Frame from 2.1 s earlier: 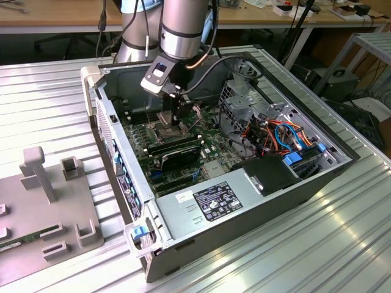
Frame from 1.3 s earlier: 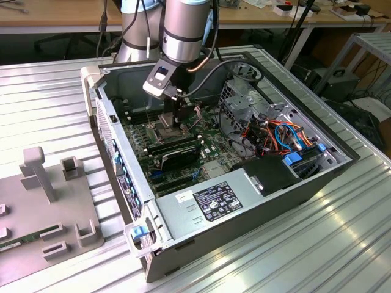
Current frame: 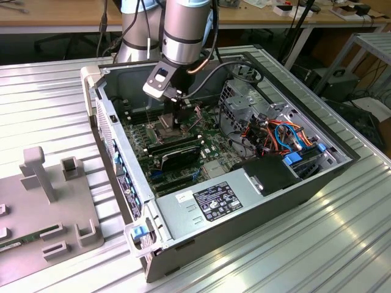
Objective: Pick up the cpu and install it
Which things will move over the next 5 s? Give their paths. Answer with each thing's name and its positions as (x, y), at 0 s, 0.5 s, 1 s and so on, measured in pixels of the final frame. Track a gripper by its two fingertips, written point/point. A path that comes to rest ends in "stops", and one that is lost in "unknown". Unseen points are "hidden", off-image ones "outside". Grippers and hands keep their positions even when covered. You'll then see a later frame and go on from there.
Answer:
gripper: (175, 126)/(168, 115) (175, 128)/(167, 117) (175, 130)/(167, 119) (175, 131)/(167, 119) (175, 131)/(167, 120) (174, 131)/(167, 120) (174, 132)/(167, 121) stops

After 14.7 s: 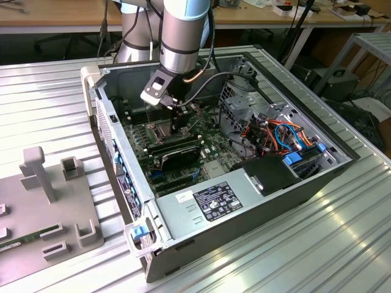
gripper: (174, 132)/(166, 119) (174, 131)/(166, 118) (174, 130)/(166, 117) (174, 129)/(166, 116) (174, 128)/(166, 115) (174, 128)/(166, 115) (175, 128)/(166, 114) (171, 123)/(170, 122) (169, 126)/(169, 126) stops

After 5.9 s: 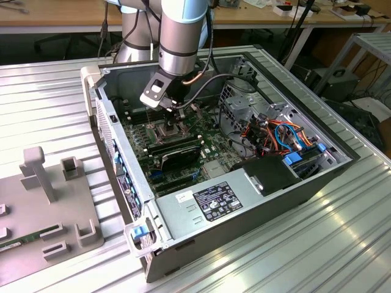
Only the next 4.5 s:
gripper: (169, 128)/(169, 128) (169, 126)/(169, 126) (170, 123)/(170, 123) (171, 114)/(171, 114) (171, 114)/(171, 114) (171, 114)/(171, 114) (171, 114)/(171, 114) (171, 114)/(171, 113) (172, 112)/(172, 112) (172, 109)/(172, 109)

